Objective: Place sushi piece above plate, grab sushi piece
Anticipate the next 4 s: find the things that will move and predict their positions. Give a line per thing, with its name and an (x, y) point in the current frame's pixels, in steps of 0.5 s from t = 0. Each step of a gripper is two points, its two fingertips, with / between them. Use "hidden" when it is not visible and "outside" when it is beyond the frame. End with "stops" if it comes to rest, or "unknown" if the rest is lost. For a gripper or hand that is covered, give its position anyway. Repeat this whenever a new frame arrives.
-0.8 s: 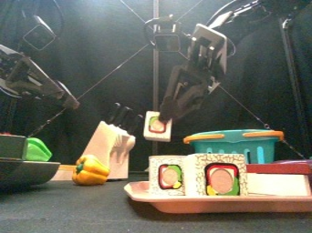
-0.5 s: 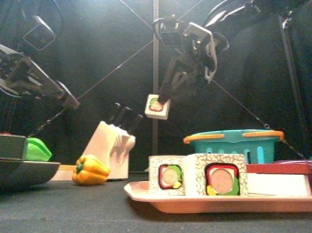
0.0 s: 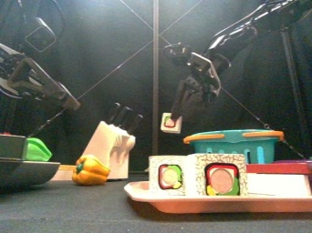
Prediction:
robot's right gripper: (171, 112)/(176, 117) (167, 148)/(172, 150) (162, 156)/(171, 158) (161, 155)/(171, 158) (158, 142)/(168, 146) (159, 108)/(163, 120) (161, 121)/(163, 132) (164, 160)/(164, 162) (161, 162)/(162, 163)

